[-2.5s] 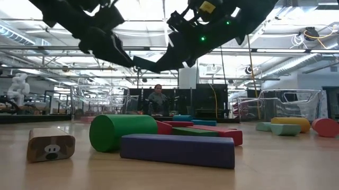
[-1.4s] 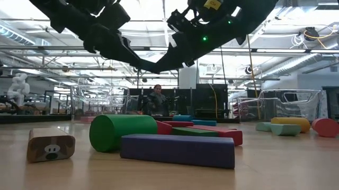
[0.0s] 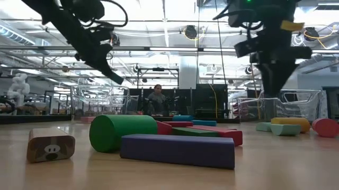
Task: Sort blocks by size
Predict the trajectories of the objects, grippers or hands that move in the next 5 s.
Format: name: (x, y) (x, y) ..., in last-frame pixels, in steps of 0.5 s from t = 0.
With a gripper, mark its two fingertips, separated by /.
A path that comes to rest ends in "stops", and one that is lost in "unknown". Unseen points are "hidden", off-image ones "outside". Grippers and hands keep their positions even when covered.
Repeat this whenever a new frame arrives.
blue rectangular block: (112, 76) (106, 90) (100, 104) (94, 118) stops
pale green rectangular block: (270, 126) (270, 126) (269, 126) (269, 126) (263, 126) (218, 91) (204, 67) (197, 57) (195, 55) (199, 57) (196, 58)
robot's left gripper: (109, 74)/(111, 74) (100, 79)/(103, 80) (103, 76)/(109, 76) (117, 62)/(122, 61) (122, 59)/(126, 58) (138, 52)/(139, 49) (159, 54)/(162, 49) (174, 55)/(177, 49) (181, 57)/(184, 50) (181, 56)/(186, 46) (184, 59)/(189, 49)
robot's right gripper: (275, 96)/(269, 93) (274, 115)/(276, 112) (266, 116)/(273, 114) (265, 126)/(275, 124) (262, 130)/(265, 129) (205, 89)/(207, 87) (200, 65)/(201, 62) (192, 56)/(193, 52) (192, 57)/(192, 52) (199, 59)/(199, 55) (193, 59)/(193, 55)

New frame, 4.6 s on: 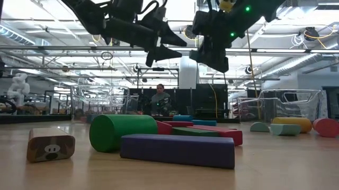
pale green rectangular block: (200, 57) (196, 58) (194, 56) (194, 55) (180, 63) (150, 74) (122, 88) (111, 103) hidden hidden hidden
robot's left gripper: (182, 55)/(186, 45) (186, 60)/(191, 50) (190, 55)/(193, 48) (190, 55)/(191, 53) (183, 60)/(185, 57) (144, 71)/(145, 71) (118, 86)/(120, 86) (107, 90)/(110, 91) (116, 75)/(121, 77) (119, 71)/(124, 72) (126, 67)/(131, 67)
robot's right gripper: (197, 59)/(198, 55) (192, 58)/(192, 53) (192, 58)/(192, 54) (192, 58)/(193, 53) (210, 60)/(214, 54) (262, 81)/(259, 79) (303, 106)/(291, 105) (313, 114)/(299, 113) (286, 95)/(273, 92) (310, 121)/(290, 118) (310, 134)/(296, 131)

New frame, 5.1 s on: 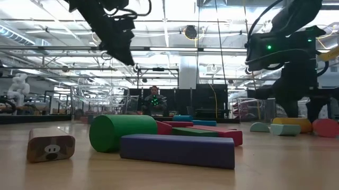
purple rectangular block: hidden (234, 101) (213, 91) (196, 85) (184, 81) (179, 81) (178, 78) (162, 74) (127, 71) (113, 87) (97, 111)
robot's left gripper: (130, 65)/(134, 65) (156, 59)/(160, 53) (176, 67)/(181, 57) (178, 78)/(187, 63) (176, 83)/(187, 70) (175, 84)/(182, 77) (177, 81)/(179, 79) (161, 65)/(163, 64) (124, 68)/(126, 68) (105, 89)/(107, 89) (101, 90)/(108, 91)
robot's right gripper: (305, 132)/(297, 131) (245, 109)/(242, 106) (208, 90)/(208, 87) (196, 84)/(196, 81) (183, 88)/(183, 86) (181, 84)/(181, 81) (180, 85)/(180, 80) (196, 91)/(197, 80) (205, 104)/(202, 100) (210, 103)/(202, 99) (217, 102)/(209, 100)

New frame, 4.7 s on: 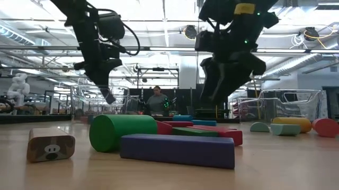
red rectangular block: (216, 134) (216, 134) (216, 134) (216, 134) (216, 134) (220, 133) (227, 131) (229, 130) (231, 130) (209, 111) (189, 85)
red rectangular block: (216, 130) (216, 130) (216, 130) (217, 131) (220, 131) (231, 132) (247, 131) (251, 130) (254, 130) stops
robot's left gripper: (104, 90)/(106, 91) (104, 87)/(110, 88) (120, 68)/(124, 67) (131, 65)/(132, 63) (133, 72)/(134, 72) (135, 71)/(136, 70) (137, 70)/(138, 68) (137, 69)/(139, 67) (136, 70)/(138, 68) (139, 68)/(146, 61) (141, 66)/(145, 62)
robot's right gripper: (212, 102)/(203, 98) (220, 101)/(210, 99) (206, 93)/(206, 99) (201, 123)/(214, 129) (193, 111)/(207, 122) (209, 134)/(221, 134) (213, 119)/(224, 120) (209, 125)/(222, 126) (217, 134)/(220, 133) (191, 108)/(193, 107) (177, 77)/(181, 76)

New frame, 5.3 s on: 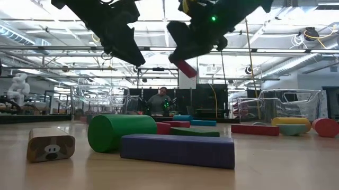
red rectangular block: (183, 66) (165, 51) (163, 16) (172, 1) hidden hidden hidden (133, 45) (118, 70) (109, 91) (106, 104)
robot's left gripper: (140, 65)/(144, 63) (143, 63)/(142, 61) (158, 41)/(151, 37) (183, 27)/(178, 22) (182, 3)/outside outside (179, 7)/(178, 3) (140, 50)/(141, 49) (105, 84)/(107, 84) (100, 97)/(103, 97) (104, 94)/(106, 95)
robot's right gripper: (172, 59)/(176, 59) (148, 41)/(149, 43) outside outside outside outside outside (197, 9)/(194, 22) (212, 59)/(213, 66) (216, 102)/(220, 108) (250, 122)/(252, 124)

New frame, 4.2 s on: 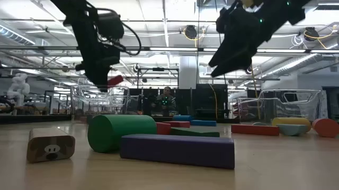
red rectangular block: (111, 83) (108, 96) (105, 110) (103, 115) stops
red rectangular block: (255, 130) (255, 130) (255, 130) (246, 126) (228, 109) (211, 90) (197, 76) (188, 66) (187, 65) (178, 67) (155, 73)
robot's left gripper: (103, 92)/(105, 92) (100, 97)/(103, 97) (112, 88)/(114, 88) (137, 71)/(137, 71) (163, 71)/(164, 68) (176, 75)/(181, 62) (176, 74)/(182, 59) (178, 69)/(183, 59) (182, 63)/(183, 59) (181, 64)/(182, 61) (168, 62)/(169, 60)
robot's right gripper: (208, 66)/(211, 76) (230, 114)/(235, 117) (255, 124)/(255, 125) (252, 136)/(252, 134) (224, 110)/(225, 108) (206, 89)/(207, 85) (191, 71)/(192, 68) (186, 67)/(188, 64) (186, 67)/(188, 64) (186, 69)/(189, 63) (199, 71)/(203, 65)

